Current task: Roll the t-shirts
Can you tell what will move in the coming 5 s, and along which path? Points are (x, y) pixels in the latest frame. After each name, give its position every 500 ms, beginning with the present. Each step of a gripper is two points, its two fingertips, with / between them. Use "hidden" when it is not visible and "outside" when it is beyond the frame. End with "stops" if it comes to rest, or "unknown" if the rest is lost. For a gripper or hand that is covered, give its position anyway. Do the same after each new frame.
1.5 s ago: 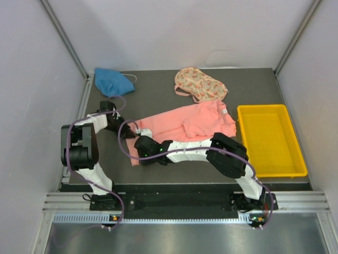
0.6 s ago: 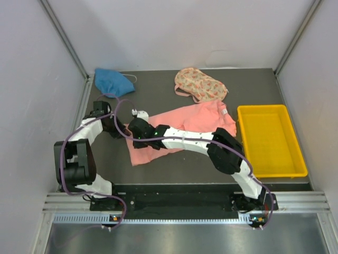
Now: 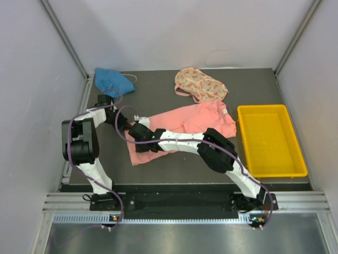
robot's left gripper: (132, 128)/(132, 128) (132, 126)/(132, 126) (132, 125)/(132, 125) (132, 125)/(132, 124) (120, 118)/(124, 114) (122, 131)/(126, 127) (124, 133)/(128, 129) stops
robot's right gripper: (137, 149)/(139, 149) (138, 148)/(140, 148) (135, 142)/(136, 141) (135, 145)/(137, 144) (138, 148)/(141, 147) (130, 154)/(135, 152) (134, 161)/(140, 158) (133, 162)/(139, 159) (130, 162)/(137, 159) (134, 162)/(137, 161) (136, 162)/(137, 162)

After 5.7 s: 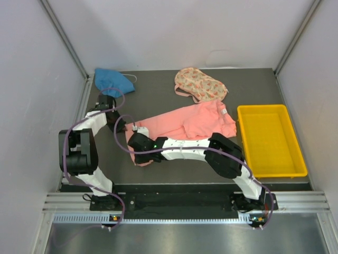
robot's left gripper: (126, 130)/(126, 130) (126, 130)/(126, 130) (130, 127)/(130, 127) (135, 127)/(135, 127) (139, 126)/(139, 126) (142, 125)/(142, 125) stops
robot's right gripper: (136, 161)/(137, 161) (138, 161)/(139, 161) (140, 159)/(140, 159) (144, 158)/(145, 158) (147, 158)/(151, 158) (144, 155)/(151, 154) (142, 154)/(150, 152) (140, 155)/(148, 151) (141, 158)/(146, 155) (146, 158)/(147, 158) (149, 161)/(150, 160)

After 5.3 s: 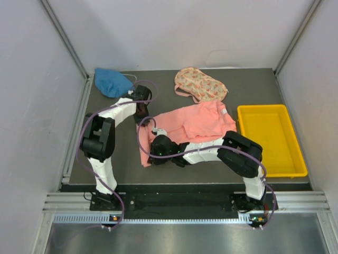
robot's left gripper: (144, 126)/(146, 125) (142, 122)/(145, 120) (143, 131)/(145, 130) (146, 137)/(147, 136) (144, 137)/(145, 137) stops
robot's right gripper: (148, 161)/(149, 161) (148, 162)/(149, 161) (148, 161)/(149, 161) (148, 161)/(149, 161) (150, 160)/(151, 160) (154, 158)/(157, 157) (141, 148)/(146, 145) (140, 153)/(145, 148) (136, 151)/(143, 145) (139, 153)/(145, 146) (140, 152)/(146, 147)

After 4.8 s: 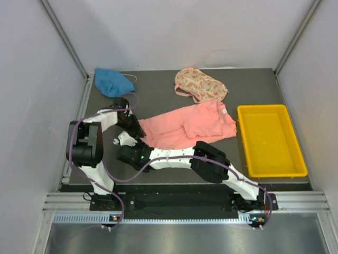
robot's left gripper: (143, 136)/(145, 135) (142, 136)/(144, 134) (140, 133)/(143, 130) (137, 130)/(141, 127) (140, 133)/(144, 130) (147, 132)/(148, 131) (149, 131)/(149, 130) (149, 130)/(150, 130) (149, 130)/(150, 130) (149, 130)/(150, 130) (146, 128)/(154, 125)
robot's right gripper: (139, 153)/(146, 146) (144, 153)/(148, 149) (147, 149)/(151, 148) (150, 147)/(153, 147) (151, 145)/(153, 146) (152, 145)/(154, 146) (155, 144)/(159, 147) (152, 141)/(159, 142) (149, 137)/(156, 136) (153, 139)/(155, 138) (155, 138)/(157, 138)

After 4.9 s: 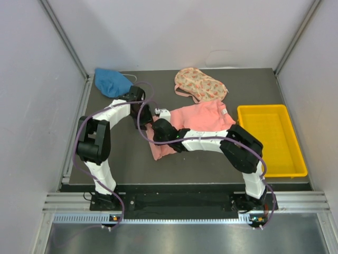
robot's left gripper: (147, 129)/(154, 126) (144, 128)/(149, 125) (147, 131)/(153, 126) (149, 130)/(152, 128) (146, 129)/(146, 129) (143, 131)/(143, 131) stops
robot's right gripper: (154, 138)/(156, 138) (159, 139)/(160, 138) (160, 139)/(161, 139) (160, 139)/(161, 139) (159, 140)/(164, 139) (146, 149)/(152, 145) (141, 154)/(148, 148) (144, 156)/(150, 150) (147, 155)/(152, 150) (151, 152)/(154, 150) (156, 148)/(160, 147)

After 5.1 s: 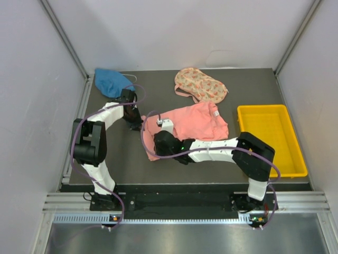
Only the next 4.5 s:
robot's left gripper: (143, 130)/(143, 130) (143, 129)/(143, 129) (142, 129)/(142, 129) (142, 129)/(142, 129) (143, 131)/(143, 131) (142, 130)/(146, 128) (146, 126)/(146, 126) (151, 129)/(151, 129) (153, 131)/(153, 131) (154, 131)/(154, 131)
robot's right gripper: (154, 148)/(159, 147) (141, 152)/(147, 148) (144, 151)/(151, 146) (145, 152)/(150, 147) (152, 150)/(154, 149) (156, 148)/(158, 147) (159, 148)/(160, 149) (159, 148)/(161, 149) (160, 150)/(167, 152) (165, 154)/(166, 154)

